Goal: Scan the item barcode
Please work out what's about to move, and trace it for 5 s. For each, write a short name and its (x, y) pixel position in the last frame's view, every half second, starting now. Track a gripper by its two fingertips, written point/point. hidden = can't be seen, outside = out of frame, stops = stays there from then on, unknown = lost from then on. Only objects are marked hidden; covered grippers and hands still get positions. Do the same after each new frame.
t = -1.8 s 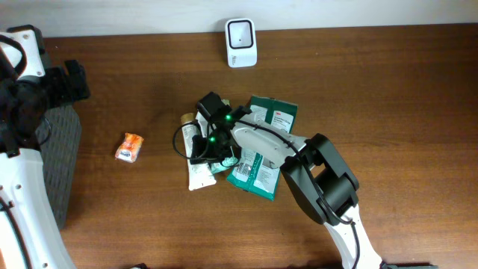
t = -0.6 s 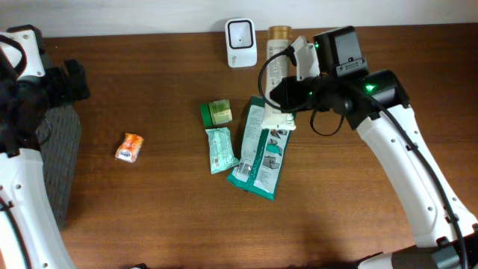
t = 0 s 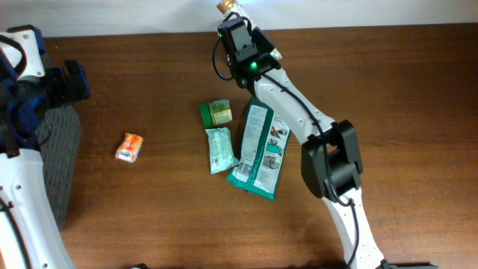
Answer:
white tube with gold cap: (250, 30) (258, 40) (352, 71) (368, 123) (374, 144) (374, 144) (374, 144) (374, 144) (374, 144) (377, 145) (392, 147)
large green and white pouch: (264, 147) (264, 147) (264, 147) (264, 147) (264, 147) (264, 147) (264, 147) (299, 126) (307, 117) (301, 119) (301, 126)
robot's left gripper: (34, 79)/(84, 69) (34, 79)/(84, 69) (34, 79)/(84, 69) (34, 79)/(84, 69) (36, 78)/(85, 69) (211, 106)/(211, 106) (165, 106)/(165, 106) (199, 94)/(199, 94) (279, 95)/(283, 98) (276, 130)/(279, 131) (280, 139)/(281, 139)
robot's right gripper: (260, 39)/(260, 38) (267, 50)/(267, 50) (347, 87)/(348, 87) (344, 135)/(375, 143) (285, 128)/(308, 133) (284, 126)/(300, 129) (242, 126)/(248, 126) (302, 146)/(306, 147) (351, 101)/(366, 109) (343, 129)/(358, 138) (379, 132)/(393, 143)

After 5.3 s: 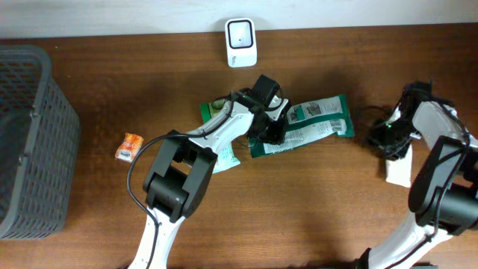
white tube with gold cap: (400, 148) (410, 147) stops
large green and white pouch: (301, 126) (298, 126) (294, 124) (291, 122) (285, 121) (284, 114) (267, 89) (261, 52) (271, 36) (331, 34) (374, 110)
robot's left gripper: (280, 139)/(281, 139) (275, 129)/(276, 129) (275, 127)/(280, 129) (277, 143)/(277, 143) (258, 119)/(258, 119) (256, 119)/(256, 119) (169, 66)/(173, 66) (149, 66)/(186, 60) stops
robot's right gripper: (364, 144)/(378, 153) (329, 142)/(340, 149) (307, 115)/(318, 122) (304, 120)/(315, 124) (302, 119)/(310, 122) (278, 124)/(278, 124) (248, 127)/(248, 127) (276, 32)/(276, 31) (275, 38)/(276, 34) (302, 12)/(302, 12) (370, 118)/(370, 118)

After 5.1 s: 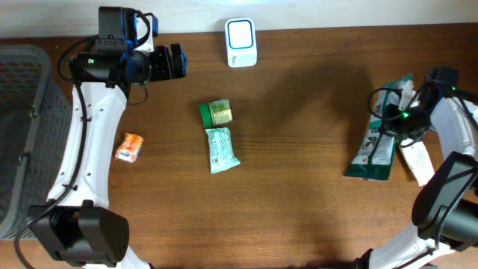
large green and white pouch: (381, 129) (369, 137) stops
small mint wipes packet: (221, 150) (221, 150) (223, 152) (225, 153) (223, 156) (283, 104) hidden (246, 13) (275, 18) (328, 71) (377, 147)
robot's left gripper: (149, 66)/(186, 60) (149, 66)/(186, 60) (149, 67)/(186, 61) (148, 67)/(185, 61) (165, 82)/(190, 76) (147, 84)/(183, 77) (135, 84)/(172, 77) stops
robot's right gripper: (380, 130)/(380, 130) (339, 97)/(371, 105) (199, 134)/(199, 134) (249, 125)/(256, 126) (227, 153)/(240, 156) (283, 105)/(283, 105) outside (259, 13)/(260, 12) (250, 15)/(250, 15) (359, 101)/(359, 101) (333, 96)/(357, 103)

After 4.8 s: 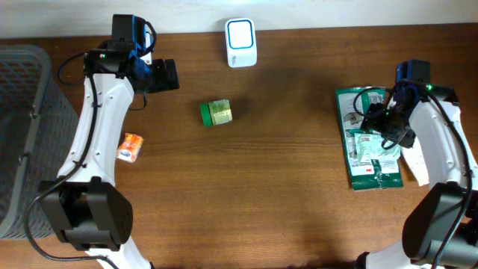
jar with green lid: (217, 113) (217, 113) (217, 113) (218, 115) (244, 129) (264, 162) (260, 174) (253, 172) (265, 159) (288, 135) (267, 138)
robot's left gripper: (135, 84)/(172, 78) (135, 84)/(172, 77) (111, 77)/(147, 64) stops
robot's right gripper: (367, 128)/(393, 139) (230, 98)/(259, 101) (203, 102)/(225, 117) (208, 103)/(235, 111) (229, 129)/(245, 127) (255, 183)/(270, 175) (231, 156)/(260, 139) (232, 166)/(232, 166) (264, 154)/(264, 153) (320, 131)/(320, 131) (264, 118)/(264, 118)

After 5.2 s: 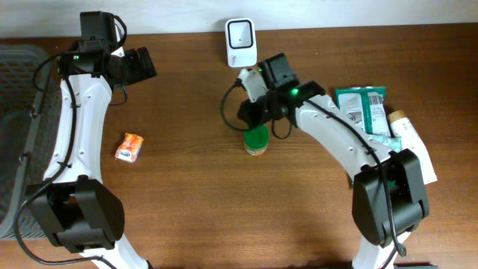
jar with green lid: (256, 140) (272, 132) (281, 128) (283, 128) (269, 124) (261, 123) (264, 124) (266, 123) (263, 126) (261, 129) (250, 117)
robot's right gripper: (240, 115)/(242, 114) (258, 139)/(258, 139) (269, 109)/(302, 120) (272, 113)/(299, 123) (265, 122)/(285, 118) (259, 127)/(270, 108) (249, 124)/(267, 104) (251, 130)/(270, 107) (247, 132)/(268, 108) (252, 134)/(269, 115) (241, 116)/(255, 104)

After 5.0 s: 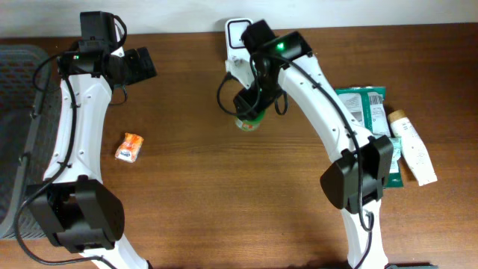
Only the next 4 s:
jar with green lid: (250, 117) (233, 72) hidden hidden hidden (322, 127) (330, 127) stops
small orange packet: (129, 147) (129, 147) (129, 147) (129, 147) (129, 147) (129, 147) (133, 148) (153, 149) (173, 151)
robot's left gripper: (112, 78)/(148, 65) (111, 78)/(148, 65) (112, 78)/(148, 65) (111, 78)/(148, 65) (112, 77)/(148, 65) (112, 78)/(148, 65) (112, 79)/(148, 66) (115, 150)/(115, 150) (172, 138)/(172, 138)
robot's right gripper: (241, 116)/(255, 104) (232, 69)/(242, 65) (237, 21)/(248, 6) (236, 32)/(241, 17) (235, 82)/(248, 67) (320, 119)/(337, 116) (249, 81)/(274, 81) (263, 74)/(293, 75) (265, 75)/(296, 76)

